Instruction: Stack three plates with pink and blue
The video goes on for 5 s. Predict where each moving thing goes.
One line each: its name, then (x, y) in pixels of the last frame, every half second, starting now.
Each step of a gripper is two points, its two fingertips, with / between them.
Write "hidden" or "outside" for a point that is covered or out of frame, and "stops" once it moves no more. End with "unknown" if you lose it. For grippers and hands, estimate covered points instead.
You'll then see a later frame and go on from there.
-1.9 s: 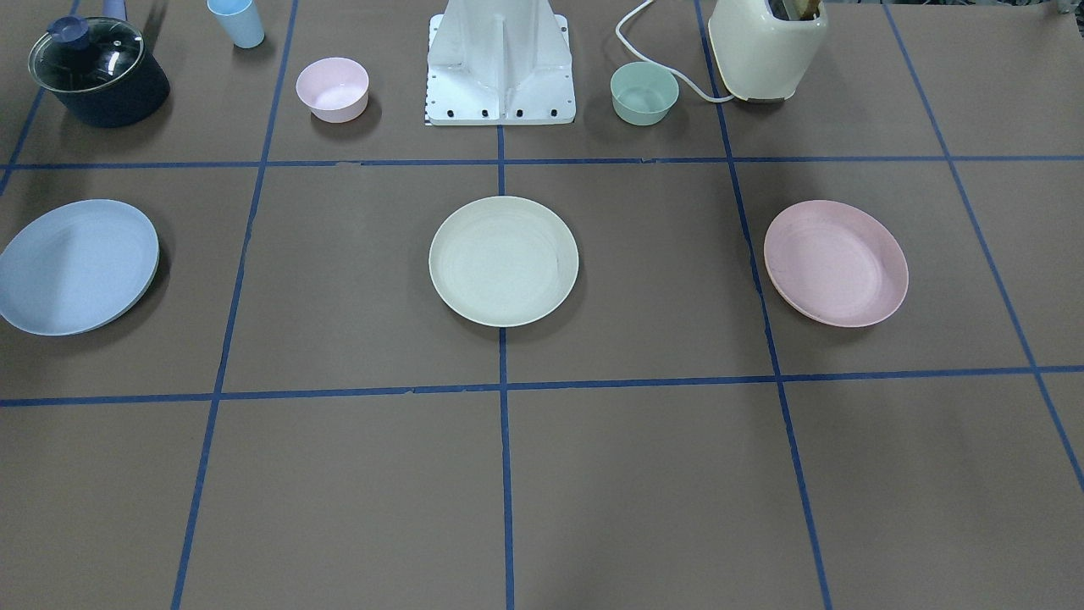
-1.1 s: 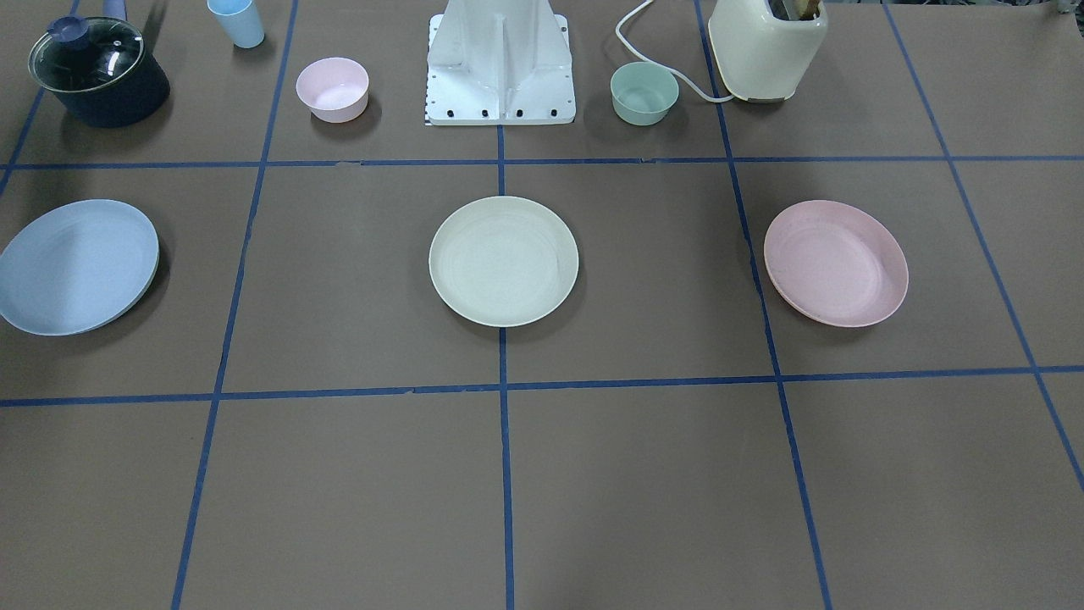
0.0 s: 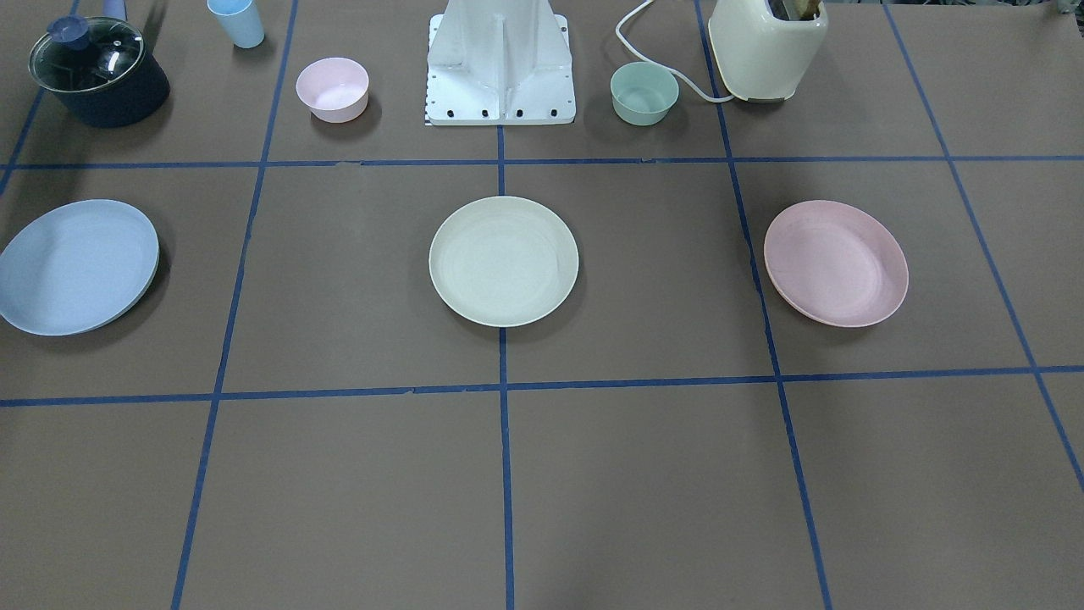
pink plate: (835, 263) (835, 263) (835, 263) (835, 263) (830, 257) (826, 251) (823, 244) (778, 246) (649, 267) (562, 275) (531, 265)
robot's left gripper: outside outside outside/(1025, 284) (987, 298)/(939, 282) (922, 283)/(893, 273) (891, 277)/(871, 269) (887, 253)/(885, 252) (874, 264)/(872, 264) (771, 289)/(769, 289) (609, 282)/(607, 281) (568, 259)/(565, 259)

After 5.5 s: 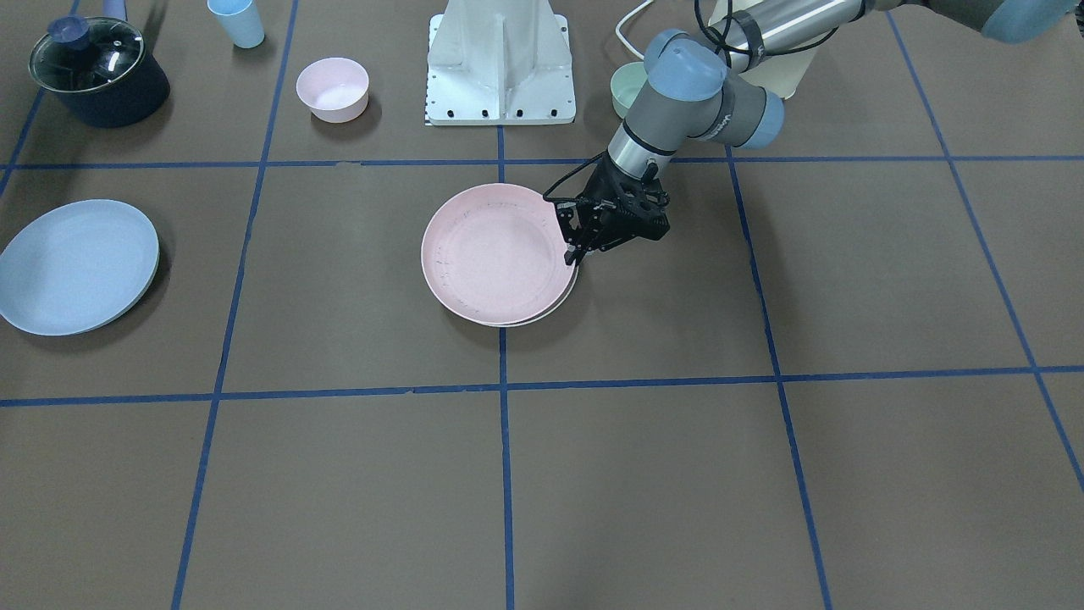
blue plate: (76, 266) (76, 266) (76, 266) (76, 266) (76, 266) (76, 266) (76, 266) (89, 268) (139, 275) (284, 291) (428, 308)
robot's left gripper: (571, 262)/(569, 261) (576, 263)/(562, 259) (612, 256)/(559, 238) (701, 268)/(645, 243) (766, 286)/(705, 259) (782, 291)/(720, 263) (783, 291)/(720, 263) (783, 291)/(721, 263) (788, 292)/(726, 264) (869, 303)/(801, 274) outside/(1002, 305)
robot's right gripper: outside outside outside outside outside (6, 266)/outside (13, 269)/outside (12, 271)/(3, 273) (46, 298)/(42, 299) (168, 380)/(165, 381) (338, 327)/(335, 327)

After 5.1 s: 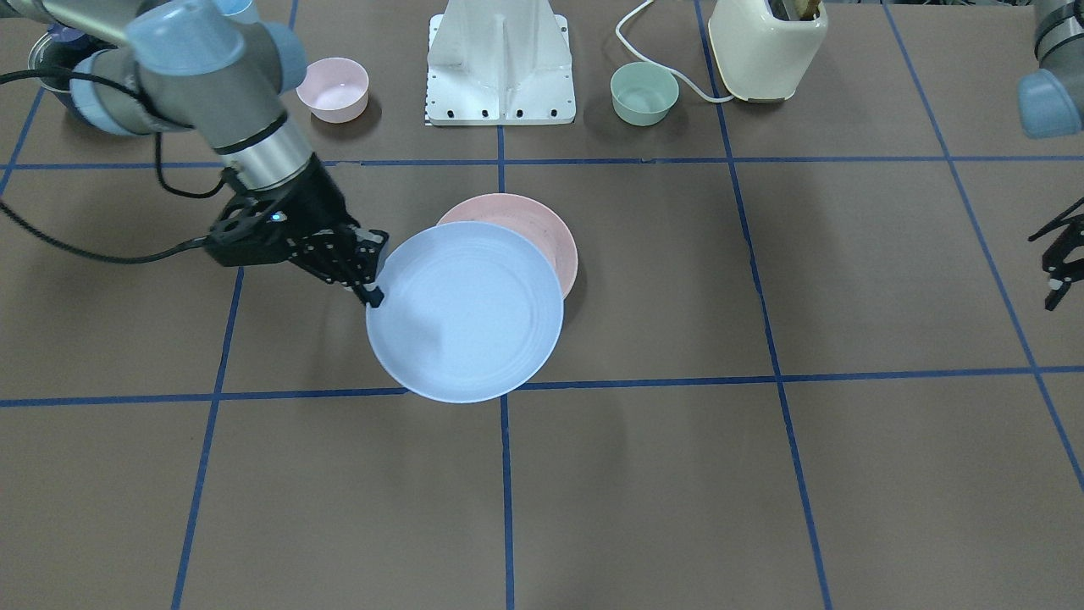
blue plate: (464, 312) (515, 280) (522, 266) (516, 258) (506, 252) stops
robot's left gripper: outside/(1045, 309) outside outside outside outside outside outside outside outside outside outside
robot's right gripper: (377, 309)/(374, 309) (449, 267)/(446, 267) (454, 254)/(451, 254) (441, 255)/(438, 255) (439, 241)/(435, 241) (448, 240)/(411, 240) (408, 256)/(342, 256) (255, 315)/(174, 321) (14, 356)/outside outside outside

